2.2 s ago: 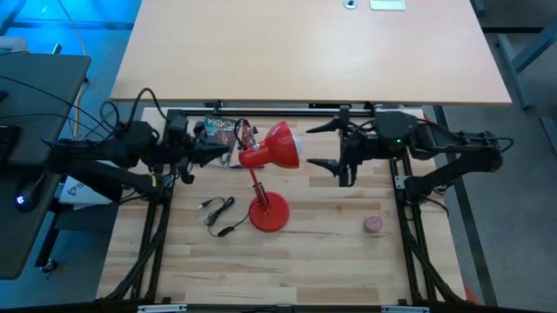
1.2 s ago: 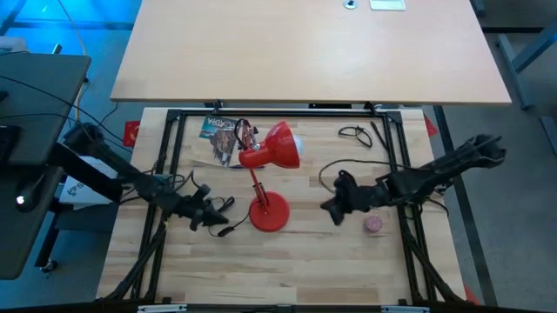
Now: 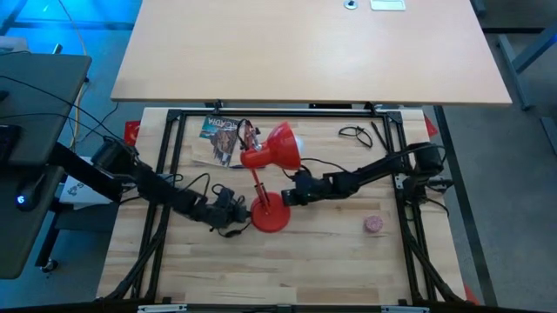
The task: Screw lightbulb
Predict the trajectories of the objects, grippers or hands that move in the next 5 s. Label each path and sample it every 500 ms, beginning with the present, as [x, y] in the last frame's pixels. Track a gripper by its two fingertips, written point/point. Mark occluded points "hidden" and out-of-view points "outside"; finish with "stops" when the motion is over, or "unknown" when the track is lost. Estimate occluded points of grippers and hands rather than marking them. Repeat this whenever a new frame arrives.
red desk lamp: [271, 175] [278, 179] stops
white light bulb: [290, 148] [298, 167] [301, 177] [301, 177] [301, 177] [301, 177] [301, 176] [303, 173] [305, 171] stops
robot's left gripper: [249, 212]/[249, 212] [248, 200]/[248, 200] [243, 203]/[243, 203] [238, 193]/[238, 193] [244, 179]/[244, 179] [244, 178]/[244, 178] [246, 180]/[246, 180] stops
robot's right gripper: [284, 203]/[284, 203] [284, 219]/[284, 219] [292, 209]/[292, 209] [320, 225]/[319, 223] [329, 182]/[331, 178] [316, 169]/[316, 169] [309, 167]/[309, 167] [310, 162]/[310, 162] [315, 159]/[315, 159] [334, 163]/[334, 163] [336, 192]/[336, 181]

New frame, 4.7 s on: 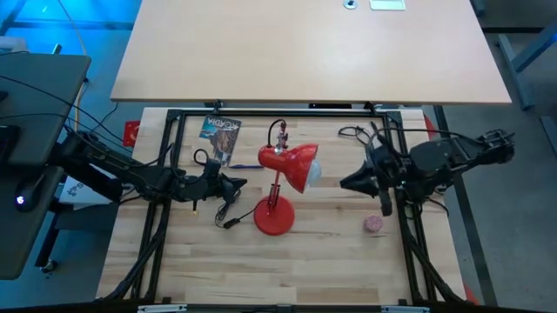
robot's left gripper: [247, 181]/[247, 181] [247, 183]/[247, 183] [247, 185]/[247, 185] [248, 194]/[248, 194] stops
robot's right gripper: [340, 184]/[339, 182] [333, 182]/[334, 175] [331, 177]/[332, 181] [313, 174]/[313, 183] [314, 167]/[313, 176] [313, 164]/[313, 173] [308, 163]/[308, 172] [314, 160]/[314, 169] [324, 174]/[326, 171] [325, 176]/[329, 150] [318, 179]/[320, 156]

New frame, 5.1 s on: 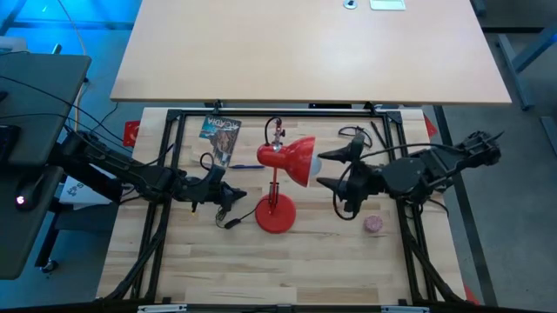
robot's left gripper: [246, 194]/[246, 194] [246, 194]/[246, 194] [246, 194]/[246, 194] [246, 194]/[246, 194] [249, 209]/[249, 209] [265, 226]/[265, 226] [267, 222]/[267, 222] [268, 224]/[268, 224] [264, 230]/[264, 230] stops
robot's right gripper: [318, 179]/[319, 156] [308, 176]/[310, 155] [306, 172]/[308, 153] [305, 169]/[311, 149] [304, 170]/[310, 150] [305, 169]/[310, 149] [304, 170]/[310, 150] [303, 171]/[310, 151] [301, 177]/[307, 157] [300, 178]/[306, 162] [300, 171]/[304, 170]

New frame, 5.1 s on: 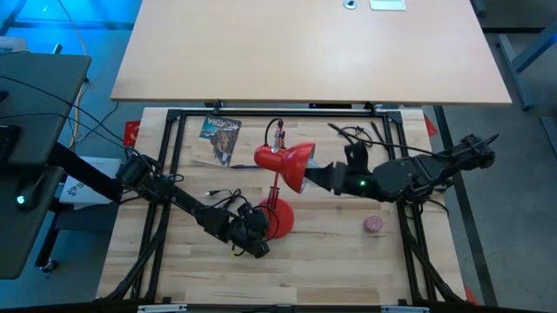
white light bulb: [305, 170] [304, 171] [304, 174] [306, 181] [309, 184] [311, 185] [310, 186] [321, 189] [339, 195] [358, 200] [356, 177]
robot's left gripper: [264, 231]/[264, 231] [264, 231]/[264, 231] [265, 230]/[265, 230] [266, 230]/[266, 230] [266, 229]/[266, 229] [267, 229]/[267, 229] [267, 229]/[267, 229] [266, 230]/[266, 230] [258, 237]/[258, 237] [249, 236]/[249, 236] [235, 211]/[235, 211]
robot's right gripper: [300, 170]/[304, 172] [301, 168]/[303, 177] [300, 171]/[302, 179] [307, 168]/[310, 177] [307, 173]/[312, 181] [306, 177]/[311, 183] [305, 183]/[310, 187] [308, 186]/[311, 187] [332, 177]/[333, 175] [364, 208]/[360, 199] [368, 203]/[366, 189]

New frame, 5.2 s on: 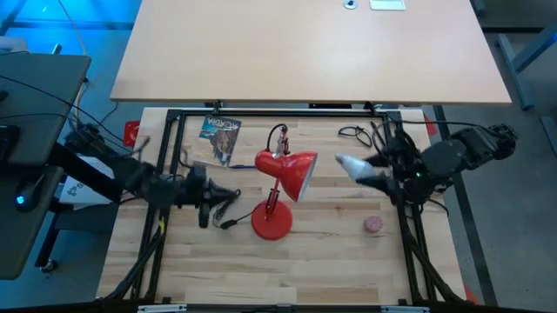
white light bulb: [355, 168] [342, 164] [331, 163] [334, 171] [336, 177] [336, 178] [336, 180] [334, 191] [331, 198] [334, 196] [338, 195]
robot's left gripper: [236, 196]/[236, 196] [232, 185]/[232, 185] [232, 188]/[232, 188] [233, 188]/[233, 188] [232, 186]/[232, 186] [232, 187]/[232, 187] [232, 187]/[232, 187] [232, 188]/[232, 188] [232, 194]/[232, 194] [232, 191]/[232, 191] [226, 189]/[226, 189]
robot's right gripper: [357, 182]/[359, 167] [326, 174]/[330, 164] [329, 172]/[331, 163] [333, 179]/[333, 168] [336, 188]/[336, 176] [336, 187]/[337, 175] [335, 184]/[337, 172] [334, 184]/[337, 167] [337, 181]/[340, 162] [340, 189]/[344, 173] [343, 186]/[345, 170]

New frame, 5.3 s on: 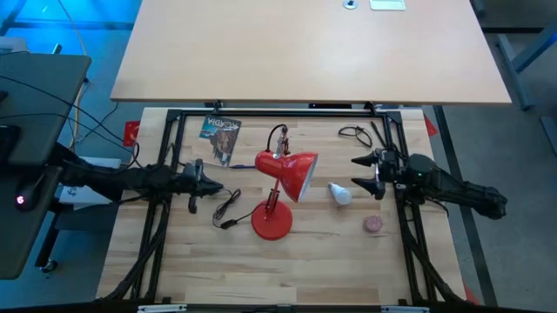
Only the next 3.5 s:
robot's left gripper: [223, 188]/[223, 188] [219, 177]/[219, 177] stops

